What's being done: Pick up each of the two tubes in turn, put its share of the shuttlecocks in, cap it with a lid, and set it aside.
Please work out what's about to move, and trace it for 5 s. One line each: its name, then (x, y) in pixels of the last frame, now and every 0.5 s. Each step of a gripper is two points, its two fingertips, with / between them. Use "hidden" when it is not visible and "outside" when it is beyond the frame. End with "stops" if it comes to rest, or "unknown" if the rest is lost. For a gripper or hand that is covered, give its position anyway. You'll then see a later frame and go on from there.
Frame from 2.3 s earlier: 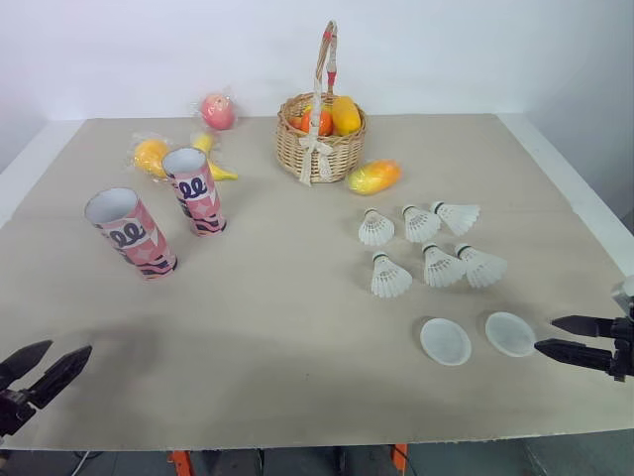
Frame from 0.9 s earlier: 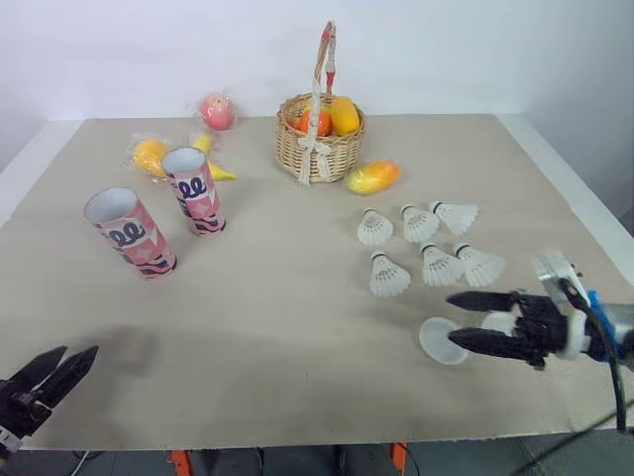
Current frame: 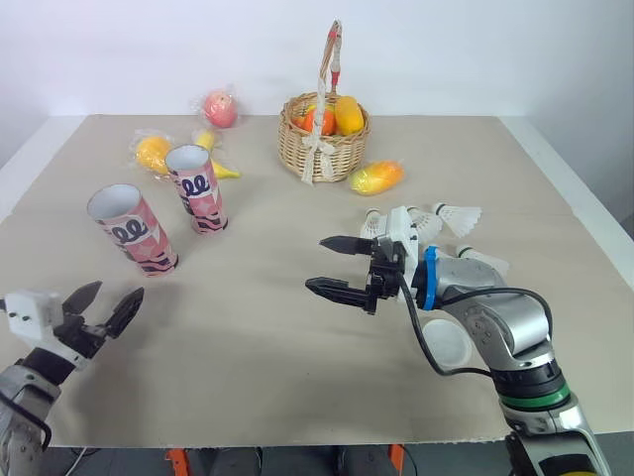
pink patterned tube: (133, 234) (134, 232) (134, 231) (134, 231) (125, 240) (168, 274) (210, 280) (233, 280) (242, 279) (236, 279) (231, 281)
white round plastic lid: (446, 344) (446, 344) (446, 344) (446, 344) (446, 344) (447, 346) (450, 348) hidden hidden hidden (433, 336)
left gripper: (102, 282)/(144, 288) (113, 261)/(158, 271) (124, 239)/(172, 254) (129, 230)/(173, 243) (124, 239)/(162, 253) (175, 273)/(200, 296) (212, 284)/(224, 308) (230, 286)/(239, 310) (236, 286)/(245, 311) (229, 286)/(238, 310) (224, 288)/(232, 312)
right gripper: (319, 242)/(305, 284) (317, 246)/(303, 290) (315, 251)/(302, 297) (314, 253)/(301, 299) (313, 255)/(301, 302) (311, 257)/(301, 307) (360, 272)/(342, 315) (386, 279)/(356, 305) (393, 278)/(354, 293) (386, 272)/(350, 284) (375, 268)/(357, 274)

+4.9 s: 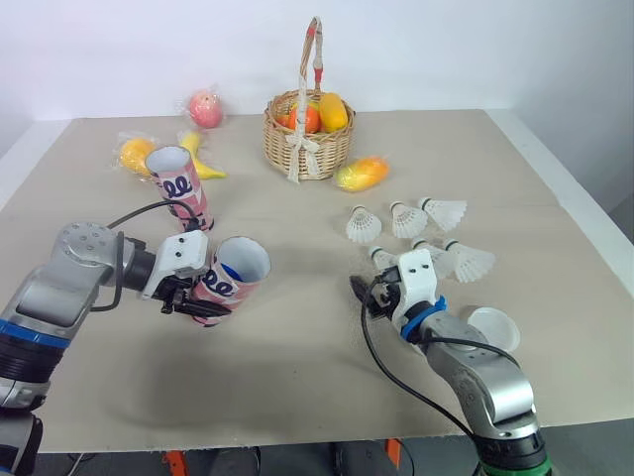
white shuttlecock: (385, 267) (354, 267) (310, 244) (271, 243) (233, 270) stops
white shuttlecock: (364, 225) (364, 225) hidden hidden hidden (363, 225) (358, 224) (348, 224) (339, 222) (340, 218) hidden
right gripper: (381, 268)/(351, 277) (346, 272)/(339, 276) (305, 257)/(300, 260) (270, 240)/(274, 267) (241, 232)/(257, 297) (341, 199)/(321, 236) (364, 224)/(328, 239) (342, 213)/(320, 226) (330, 217)/(324, 222) (329, 222)/(324, 225) (335, 214)/(329, 217)

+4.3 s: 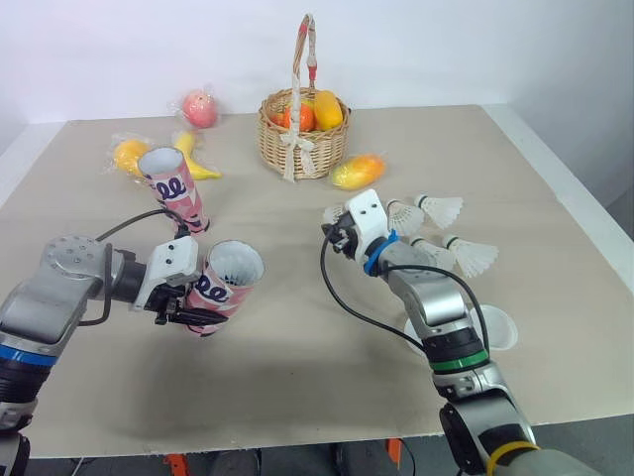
white shuttlecock: (340, 218) hidden hidden hidden hidden (258, 248) (243, 259) (238, 265) stops
right gripper: (327, 225)/(322, 228) (333, 217)/(327, 220) (338, 209)/(332, 212) (335, 208)/(329, 211) (297, 234)/(293, 238) (259, 261)/(257, 265) (280, 225)/(282, 251) (341, 241)/(337, 267) (413, 278)/(398, 293) (420, 264)/(399, 276) (418, 255)/(400, 266)

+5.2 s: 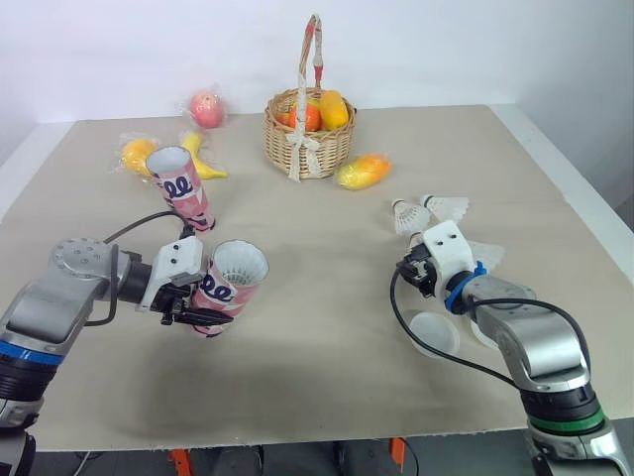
white shuttlecock: (428, 255) hidden hidden hidden (381, 239) (310, 220) (267, 252) (250, 261) (242, 264) stops
right gripper: (414, 253)/(399, 264) (412, 252)/(400, 261) (409, 252)/(400, 258) (412, 250)/(401, 255) (381, 248)/(376, 251) (328, 242)/(324, 246) (291, 256)/(293, 265) (292, 220)/(293, 246) (296, 187)/(295, 217) (259, 221)/(261, 228) (237, 256)/(240, 261)

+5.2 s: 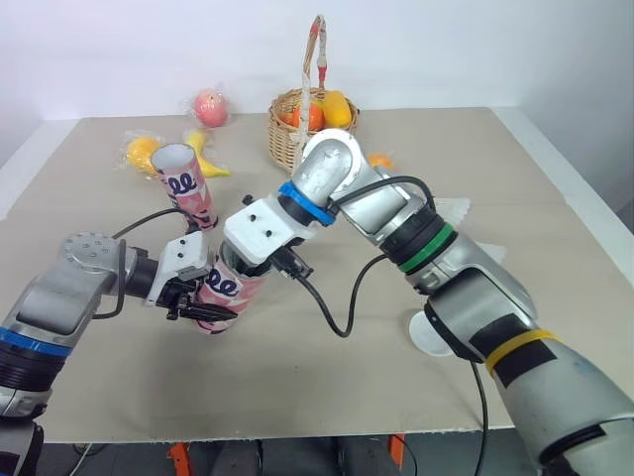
pink patterned tube: (234, 285) (224, 286) (228, 284) (242, 272) (274, 260) (299, 273) (309, 287) stops
white shuttlecock: (243, 263) hidden hidden (246, 250) (272, 235) (297, 254) (309, 272) (310, 272) (311, 273) hidden hidden
white round plastic lid: (434, 335) hidden hidden (432, 333) (433, 333) (435, 334) (436, 334) (436, 332) (417, 305) (379, 279) (335, 264)
left gripper: (229, 290)/(238, 315) (221, 291)/(231, 316) (224, 290)/(234, 316) (246, 279)/(255, 304) (288, 267)/(298, 292) (311, 279)/(321, 304) (321, 292)/(329, 317) (323, 293)/(331, 319) (322, 296)/(329, 321) (321, 297)/(326, 322) (320, 296)/(324, 321)
right gripper: (235, 270)/(239, 274) (222, 272)/(226, 276) (234, 247)/(238, 252) (280, 230)/(283, 236) (367, 252)/(369, 258) (411, 269)/(417, 291) (424, 283)/(433, 315) (424, 302)/(429, 318) (405, 280)/(407, 286) (365, 255)/(368, 261) (317, 244)/(320, 250)

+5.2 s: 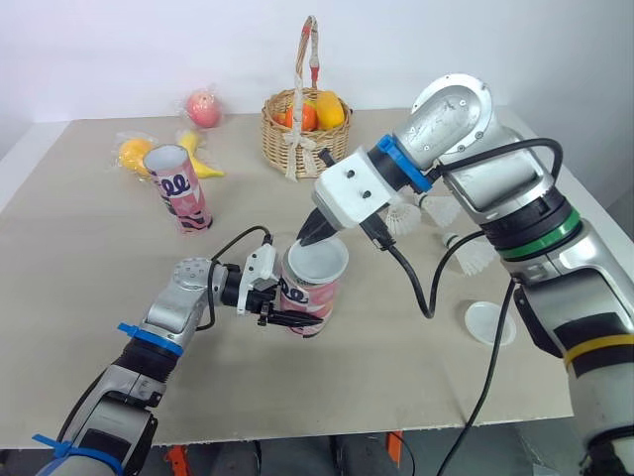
pink patterned tube: (311, 290) (305, 289) (302, 289) (298, 289) (294, 289) stops
white round plastic lid: (318, 258) (308, 256) (304, 258) (299, 259) (295, 261) (295, 261) (294, 262) (291, 266) stops
left gripper: (319, 296)/(323, 320) (315, 295)/(320, 319) (311, 295)/(317, 320) (308, 295)/(313, 320) (304, 295)/(310, 320) (304, 295)/(309, 320) (303, 295)/(309, 321) (300, 297)/(306, 322) (298, 295)/(305, 326) (296, 288)/(305, 333) (286, 279)/(294, 333)
right gripper: (297, 239)/(301, 245) (284, 238)/(288, 244) (275, 232)/(287, 248) (266, 226)/(285, 252) (257, 220)/(283, 256) (297, 229)/(301, 235) (285, 252)/(290, 258) (282, 258)/(287, 264) (296, 258)/(300, 266) (336, 252)/(341, 264) (355, 261)/(371, 317)

